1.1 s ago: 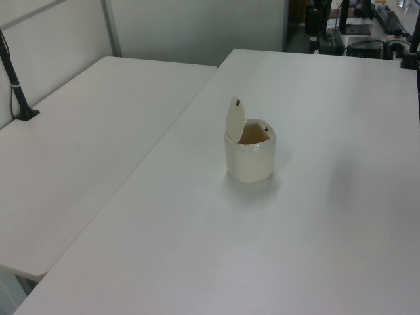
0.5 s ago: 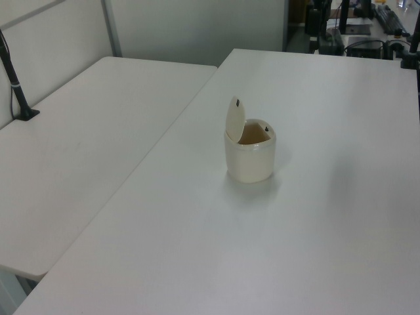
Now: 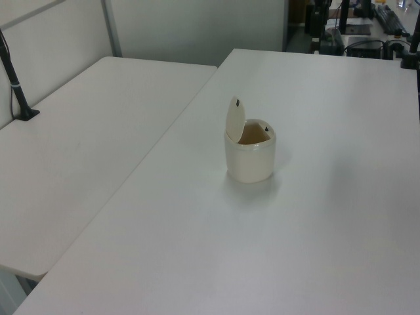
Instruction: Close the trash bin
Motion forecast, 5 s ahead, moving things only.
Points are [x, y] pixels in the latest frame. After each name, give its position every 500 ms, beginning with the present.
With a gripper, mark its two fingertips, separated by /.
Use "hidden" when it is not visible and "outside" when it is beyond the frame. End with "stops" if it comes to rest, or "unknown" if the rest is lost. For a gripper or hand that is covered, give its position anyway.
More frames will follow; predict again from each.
cream trash bin lid: [236, 119] [236, 119] [236, 119] [236, 119] [236, 119] [237, 120] [242, 122] [247, 127] [250, 132] stops
gripper: [320, 39]/[315, 50] [318, 47]/[318, 47] [305, 54]/[305, 54] [259, 74]/[259, 74] [226, 89]/[226, 89] [227, 99]/[227, 99] [248, 110]/[248, 110] [253, 116]/[254, 116] [256, 128]/[256, 128] [257, 128]/[257, 128] [260, 121]/[261, 121]

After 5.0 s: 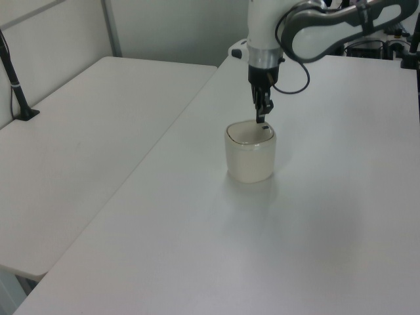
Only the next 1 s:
gripper: [260, 122]/[260, 122] [281, 78]/[281, 79] [312, 47]/[310, 51]

